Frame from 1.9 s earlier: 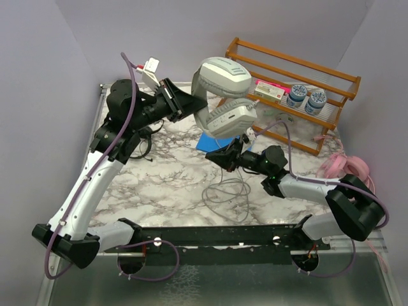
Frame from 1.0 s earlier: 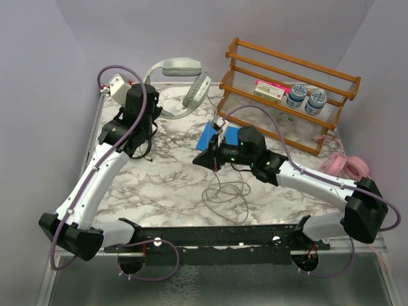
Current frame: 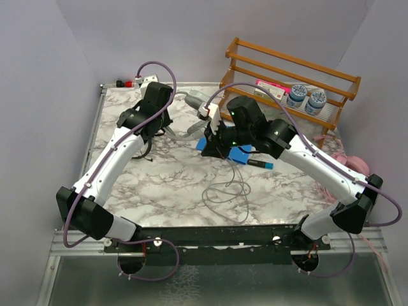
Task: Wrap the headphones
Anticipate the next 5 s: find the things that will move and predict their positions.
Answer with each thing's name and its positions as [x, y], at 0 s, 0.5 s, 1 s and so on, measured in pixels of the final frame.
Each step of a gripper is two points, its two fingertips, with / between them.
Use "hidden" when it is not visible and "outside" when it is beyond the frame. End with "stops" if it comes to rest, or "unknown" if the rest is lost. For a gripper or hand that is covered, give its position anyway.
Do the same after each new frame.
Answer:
grey-white wired headphones: [188, 116] [194, 119] [200, 122] [205, 138] [210, 158] [215, 177] [222, 172] [221, 145] [223, 118] [207, 104] [184, 104]
robot's left gripper: [160, 119]/[163, 118] [180, 128]/[183, 127] [191, 126]/[194, 126] [163, 136]/[166, 137] [181, 150]/[184, 152] [192, 156]/[194, 159] [200, 153]/[202, 155] [199, 132]/[201, 132] [202, 117]/[203, 116] [184, 98]/[186, 97] [149, 108]/[152, 107]
robot's right gripper: [202, 154]/[202, 153] [199, 156]/[199, 156] [198, 171]/[198, 171] [214, 143]/[214, 143] [218, 127]/[218, 126] [219, 127]/[220, 127] [226, 131]/[227, 130] [218, 141]/[219, 141] [208, 155]/[209, 154] [201, 180]/[201, 178] [193, 177]/[193, 176]

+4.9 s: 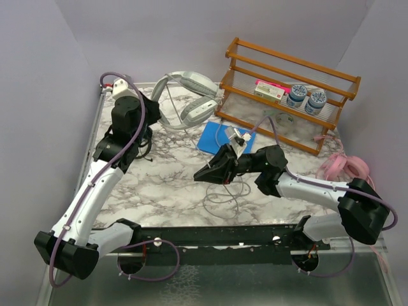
grey-white wired headphones: [186, 100] [177, 121] [179, 137] [191, 147] [193, 154] [200, 153] [211, 134] [216, 116] [193, 97] [187, 113] [184, 138]
robot's left gripper: [153, 104]/[156, 102] [142, 117]/[145, 117] [146, 125]/[149, 126] [160, 133]/[162, 134] [163, 136]/[166, 137] [173, 134]/[175, 135] [192, 129]/[194, 130] [196, 112]/[198, 111] [165, 96]/[167, 95] [151, 108]/[154, 107] [154, 125]/[157, 126]
robot's right gripper: [194, 179]/[194, 177] [187, 160]/[187, 159] [199, 139]/[199, 138] [204, 125]/[204, 124] [220, 114]/[221, 113] [217, 121]/[217, 120] [219, 134]/[220, 133] [211, 144]/[211, 143] [191, 184]/[191, 183] [181, 165]/[181, 165] [189, 151]/[189, 151]

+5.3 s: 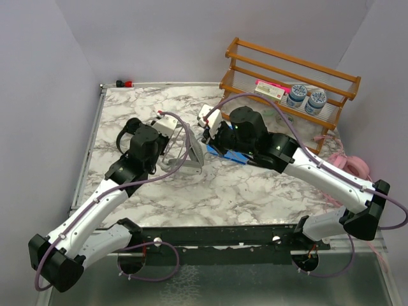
grey-white wired headphones: [182, 151] [197, 161] [203, 162] [212, 161] [220, 137] [225, 118] [223, 112] [221, 111] [221, 108] [221, 103] [215, 102]
robot's left gripper: [158, 131]/[161, 132] [173, 137]/[175, 139] [179, 139]/[181, 141] [188, 134]/[190, 135] [194, 118]/[196, 118] [193, 107]/[195, 106] [187, 100]/[189, 100] [186, 100]/[188, 100] [185, 97]/[187, 97] [190, 90]/[193, 90] [181, 99]/[183, 98]
robot's right gripper: [203, 139]/[203, 138] [222, 126]/[222, 126] [221, 132]/[221, 131] [219, 137]/[220, 136] [212, 160]/[213, 157] [209, 167]/[211, 162] [224, 160]/[234, 150] [226, 130]/[242, 120] [220, 119]/[228, 113] [200, 158]/[201, 156] [194, 177]/[193, 175]

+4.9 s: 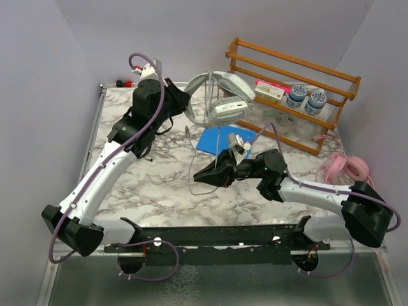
grey-white wired headphones: [221, 99] [203, 107] [193, 109] [183, 113] [182, 131] [186, 146] [193, 160] [207, 144] [221, 121] [225, 103] [224, 84]
robot's left gripper: [185, 95]/[187, 94] [167, 105]/[169, 104] [154, 98]/[157, 97] [150, 108]/[152, 107] [151, 113]/[154, 114] [156, 125]/[158, 126] [173, 133]/[175, 135] [183, 122]/[186, 123] [189, 109]/[191, 109] [190, 95]/[192, 94] [190, 76]/[192, 75]
robot's right gripper: [194, 179]/[193, 176] [180, 167]/[180, 165] [177, 194]/[177, 193] [179, 170]/[179, 170] [198, 140]/[199, 140] [214, 123]/[215, 123] [223, 119]/[225, 117] [213, 129]/[213, 128] [210, 139]/[211, 136] [202, 148]/[203, 147] [195, 179]/[195, 177]

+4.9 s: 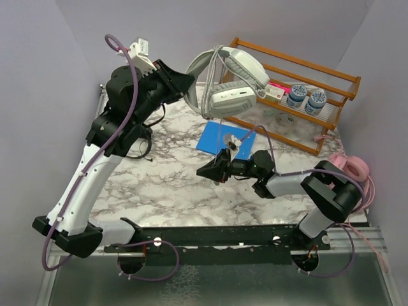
grey-white wired headphones: [227, 83] [216, 86] [202, 105] [193, 139] [194, 155] [196, 161] [201, 164] [205, 162] [201, 150] [195, 138] [184, 128]
robot's left gripper: [190, 77]/[192, 76] [178, 81]/[180, 79] [167, 96]/[170, 96] [167, 122]/[169, 124] [174, 130]/[177, 132] [177, 137]/[179, 139] [183, 140]/[185, 141] [186, 139]/[189, 141] [176, 131]/[179, 132] [166, 131]/[168, 130] [157, 130]/[158, 129]
robot's right gripper: [196, 173]/[196, 172] [179, 187]/[179, 186] [177, 177]/[177, 176] [204, 150]/[204, 150] [215, 132]/[216, 130] [216, 136]/[218, 134] [217, 146]/[222, 142] [218, 154]/[226, 149] [218, 167]/[230, 159] [220, 175]/[232, 166] [225, 172]/[236, 160]

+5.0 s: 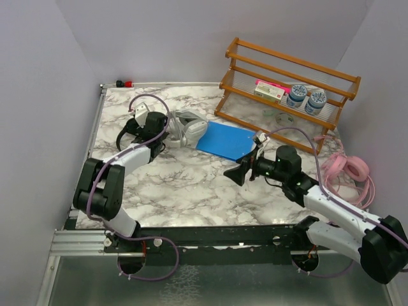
grey-white wired headphones: [185, 129] [172, 113] [167, 110] stops
pink wired headphones: [346, 176] [346, 176] [346, 176] [346, 176] [346, 176] [346, 176] [344, 177] [332, 172] [311, 149] [255, 128] [229, 150]
robot's left gripper: [157, 130]/[159, 129] [147, 120]/[148, 118] [136, 109]/[151, 96] [170, 131]/[189, 122] [181, 143]/[202, 141] [185, 147]/[204, 147] [186, 149]/[205, 149] [187, 149]/[206, 149] [192, 150]/[210, 152] [187, 144]/[205, 147] [166, 153]/[186, 148]
robot's right gripper: [225, 173]/[236, 160] [233, 164]/[249, 155] [246, 148]/[267, 148] [291, 147]/[311, 161] [331, 156]/[345, 176] [332, 158]/[346, 177] [327, 163]/[337, 175] [335, 154]/[341, 163] [313, 130]/[315, 138] [256, 111]/[259, 116] [214, 127]/[220, 131]

